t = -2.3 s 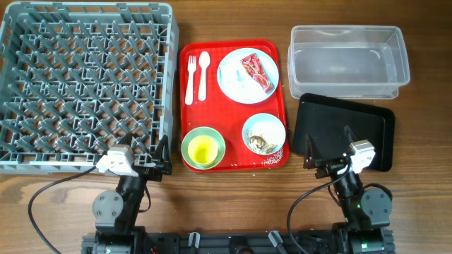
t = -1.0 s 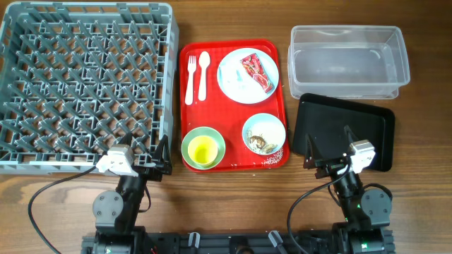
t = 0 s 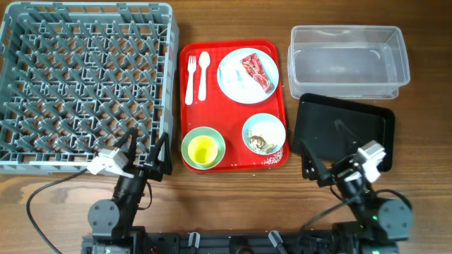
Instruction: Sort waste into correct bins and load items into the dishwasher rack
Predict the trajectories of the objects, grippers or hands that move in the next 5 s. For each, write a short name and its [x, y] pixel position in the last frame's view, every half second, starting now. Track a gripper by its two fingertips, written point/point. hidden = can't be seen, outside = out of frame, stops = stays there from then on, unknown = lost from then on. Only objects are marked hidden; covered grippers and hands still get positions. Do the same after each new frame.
red snack wrapper: [257, 72] [257, 72] [257, 72] [257, 72] [257, 73] [285, 35] [308, 61] [308, 65] [308, 64] [307, 67] hidden
crumpled white napkin: [232, 76] [232, 76] [232, 76] [232, 76] [232, 76] [232, 76] [232, 76] hidden hidden hidden [317, 85]
robot's left gripper: [135, 127]/[165, 132] [124, 118]/[156, 116] [132, 109]/[164, 97] [134, 114]/[165, 101] stops
robot's right gripper: [302, 139]/[336, 119] [293, 89]/[325, 77] [250, 88]/[280, 84] [252, 68]/[268, 66] [256, 79]/[266, 77] [266, 57]/[267, 57] [310, 53]/[331, 56] [231, 59]/[252, 53] [231, 83]/[237, 81] [272, 48]/[272, 48] [301, 58]/[319, 62]

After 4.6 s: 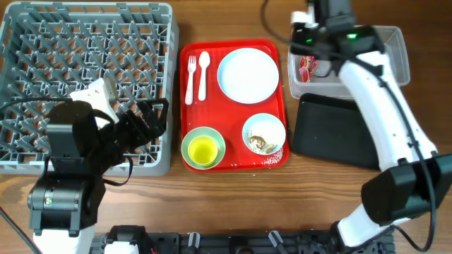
red snack wrapper: [307, 68] hidden [319, 64] stops
light blue bowl: [263, 133] [263, 133] [263, 133] [263, 133] [263, 133] [265, 133] [281, 130] [307, 119] [319, 111] [322, 110] [316, 110]
rice and food scraps: [261, 142] [261, 142] [261, 142] [261, 142] hidden hidden hidden [310, 130] [322, 133] stops
robot's right gripper: [299, 40]/[299, 40] [291, 57]/[310, 60] [241, 122]/[258, 119] [241, 133]/[251, 132] [246, 139]/[246, 139] [248, 131]/[248, 131] [265, 127]/[265, 127] [310, 108]/[310, 109] [329, 106]/[329, 106] [331, 106]/[331, 106] [323, 107]/[323, 107]

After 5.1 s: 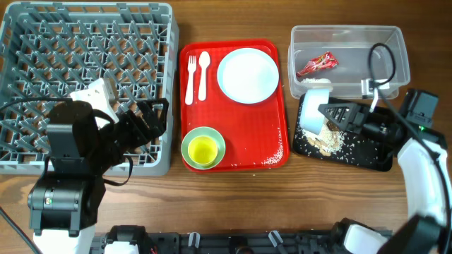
light blue bowl: [315, 110] [273, 123] [258, 130] stops
rice and food scraps: [323, 136] [325, 125] [326, 125] [325, 129] stops
yellow cup: [203, 150] [203, 150] [203, 150] [203, 150] [203, 148] [233, 93] [222, 96] [196, 111] [192, 113] [156, 135] [143, 148]
robot's left gripper: [134, 114]/[165, 102] [134, 114]/[165, 102] [134, 116]/[166, 103] [140, 121]/[171, 110] [119, 148]/[154, 132] [149, 115]/[176, 106] [192, 112]/[190, 110] [195, 115]/[192, 114] [192, 111]/[195, 108] [130, 138]/[149, 128] [129, 154]/[151, 143]
robot's right gripper: [319, 107]/[319, 107] [255, 131]/[256, 130] [228, 132]/[248, 125] [215, 139]/[227, 135] [217, 144]/[217, 144] [257, 79]/[257, 79] [237, 90]/[237, 90] [210, 100]/[210, 100] [213, 97]/[220, 86] [235, 97]/[251, 93] [237, 99]/[254, 96]

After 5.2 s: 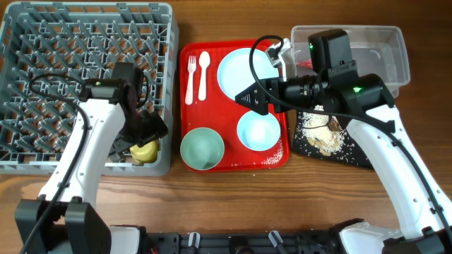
robot's left gripper: [125, 156]/[159, 139] [119, 137]/[155, 122] [116, 137]/[154, 128] [117, 136]/[155, 127] [117, 136]/[155, 127] [117, 136]/[155, 127] [117, 136]/[155, 127] [117, 136]/[155, 127] [123, 127]/[159, 116] [173, 73]/[209, 68] [195, 77]/[212, 77]
robot's right gripper: [237, 100]/[254, 96] [247, 102]/[269, 100] [244, 114]/[279, 106] [250, 115]/[287, 118] [284, 98]/[328, 77] [312, 131]/[349, 125] stops

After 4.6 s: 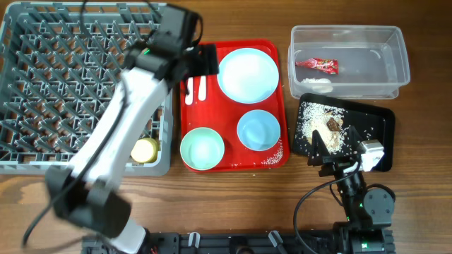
robot's left gripper: [178, 63]/[212, 59] [198, 76]/[213, 77] [205, 77]/[209, 77] [203, 80]/[203, 80] [153, 75]/[153, 75] [160, 79]/[179, 79] [188, 72]/[200, 73] [200, 81]/[202, 81] [193, 83]/[194, 83] [156, 78]/[157, 78] [155, 86]/[178, 84]

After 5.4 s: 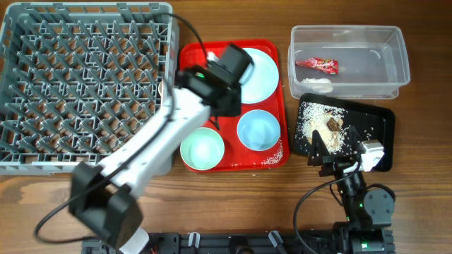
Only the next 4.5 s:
light blue bowl: [258, 130] [257, 130] [189, 97] [118, 75] [120, 79] [121, 83] [122, 87] [117, 90] [127, 92] [137, 94]
robot's left gripper: [216, 105]/[229, 106] [235, 129]/[237, 129] [161, 95]/[161, 95] [106, 81]/[106, 81] [114, 85]/[114, 85] [111, 87]/[111, 87] [112, 86]/[112, 86] [108, 88]/[108, 88] [111, 86]/[111, 86] [125, 89]/[130, 91]

